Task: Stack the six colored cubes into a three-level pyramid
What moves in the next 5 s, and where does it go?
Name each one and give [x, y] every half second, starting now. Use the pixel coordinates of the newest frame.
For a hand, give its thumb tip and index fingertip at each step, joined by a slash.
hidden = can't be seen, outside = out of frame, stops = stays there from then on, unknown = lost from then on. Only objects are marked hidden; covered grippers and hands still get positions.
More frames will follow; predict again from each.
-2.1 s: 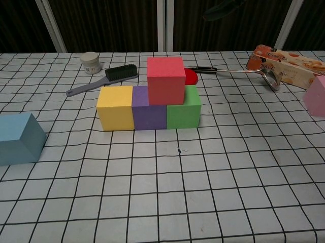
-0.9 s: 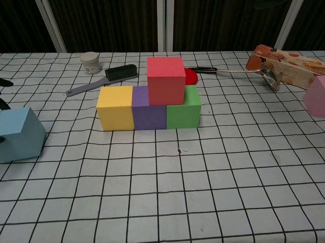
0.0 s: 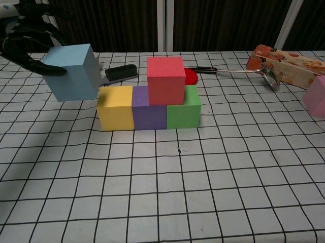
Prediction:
light blue cube: [71, 73] [100, 75] [120, 77] [124, 79] [126, 81] [127, 80] stops
left robot hand: [67, 71]/[68, 47] [99, 73]/[96, 50] [120, 75]/[116, 53] [125, 77]/[120, 55] [127, 80]/[123, 58] [129, 79]/[125, 57] [131, 79]/[127, 57] [132, 80]/[128, 58] [134, 83]/[129, 59] [133, 84]/[133, 57] [93, 72]/[94, 36]
right robot hand: outside outside outside outside outside outside [304, 4]/[300, 0] [305, 7]/[300, 0] [306, 11]/[301, 0] [306, 16]/[302, 0] [287, 31]/[282, 0]

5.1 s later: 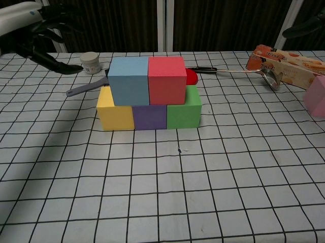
left robot hand: [83, 68]/[83, 31] [44, 65]/[43, 30] [8, 66]/[3, 33] outside outside outside outside outside outside outside outside
right robot hand: [282, 34]/[277, 0] [232, 66]/[224, 19] [204, 81]/[198, 38] [193, 84]/[187, 42] [185, 89]/[178, 46] [184, 90]/[177, 47] [194, 76]/[186, 32] outside outside outside outside

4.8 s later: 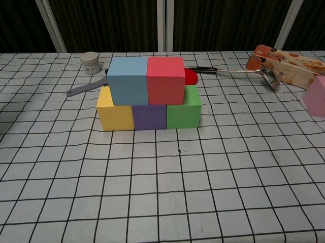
pink cube: [324, 96] [324, 86] [308, 36] [263, 9] [208, 15] [173, 24] [159, 30] [150, 37] [146, 44] [143, 45] [141, 45]
right robot hand: outside outside [305, 2]/[301, 0] [266, 4]/[264, 0] [204, 9]/[208, 0] [164, 20]/[172, 0] [149, 30]/[158, 3] [141, 39]/[149, 10] [137, 46]/[145, 18] [134, 48]/[142, 19] [132, 48]/[140, 20]

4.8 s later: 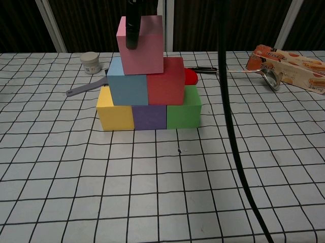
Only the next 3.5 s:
right robot hand: [132, 48]/[140, 19] [132, 50]/[140, 21] [134, 52]/[142, 22] [135, 55]/[143, 18] [150, 47]/[156, 7] [169, 29]/[175, 0] outside outside

